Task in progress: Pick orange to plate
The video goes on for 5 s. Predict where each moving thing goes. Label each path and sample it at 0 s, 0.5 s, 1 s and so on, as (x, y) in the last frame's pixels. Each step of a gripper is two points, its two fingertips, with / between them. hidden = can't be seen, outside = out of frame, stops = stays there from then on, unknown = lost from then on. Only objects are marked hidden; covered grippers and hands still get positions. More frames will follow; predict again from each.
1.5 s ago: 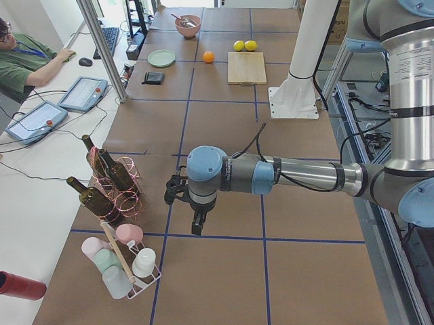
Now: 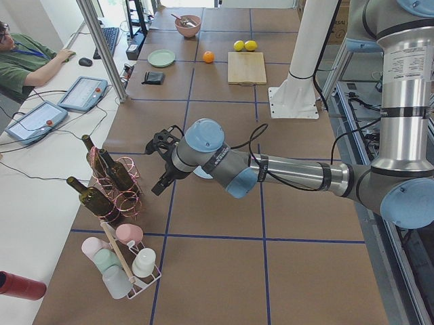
light blue plate: (207, 164) (207, 164) (207, 164) (207, 164) (207, 164) (206, 154) (203, 138) (203, 124) (205, 113) (208, 102) (208, 99)
robot's left gripper: (157, 190)/(174, 172) (177, 176)/(191, 160) (196, 176)/(199, 165) (203, 178)/(204, 169) (205, 181)/(206, 172) (206, 176)/(206, 175) (203, 157)/(204, 157) (194, 123)/(195, 123) (203, 108)/(203, 107) (204, 109)/(204, 108) (199, 110)/(203, 100)

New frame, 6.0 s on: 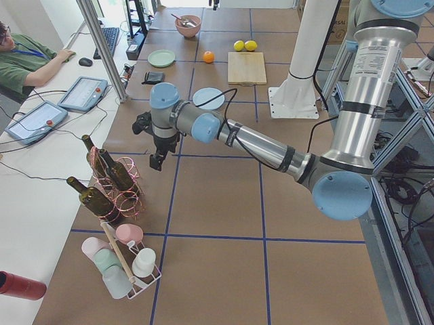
orange: (208, 57) (208, 57) (208, 57) (208, 57) (208, 57) (208, 57) (208, 57) (208, 57) (207, 60) (206, 63) (206, 67)
robot's left gripper: (159, 171)/(172, 154) (177, 223)/(186, 200) (192, 236)/(199, 212) stops
robot's right gripper: (212, 11)/(208, 7) (208, 20)/(204, 16) (207, 37)/(204, 31) (209, 51)/(206, 43) (208, 56)/(205, 48) (208, 58)/(205, 50) (209, 60)/(206, 52) (209, 61)/(206, 53) (207, 64)/(204, 55) (206, 64)/(204, 56) (204, 73)/(202, 66)

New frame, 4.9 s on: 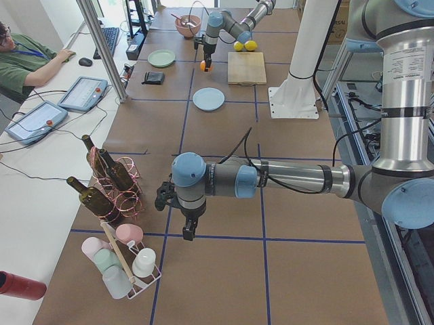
orange: (205, 66) (206, 76) (207, 87) (207, 97) stops
robot's right gripper: (204, 71)/(203, 64) (203, 85)/(203, 77) (203, 100)/(204, 91) (205, 103)/(205, 93) (202, 99)/(203, 88) (197, 72)/(196, 61) (200, 32)/(195, 23) (210, 10)/(206, 2) (220, 4)/outside (224, 4)/outside (224, 4)/outside

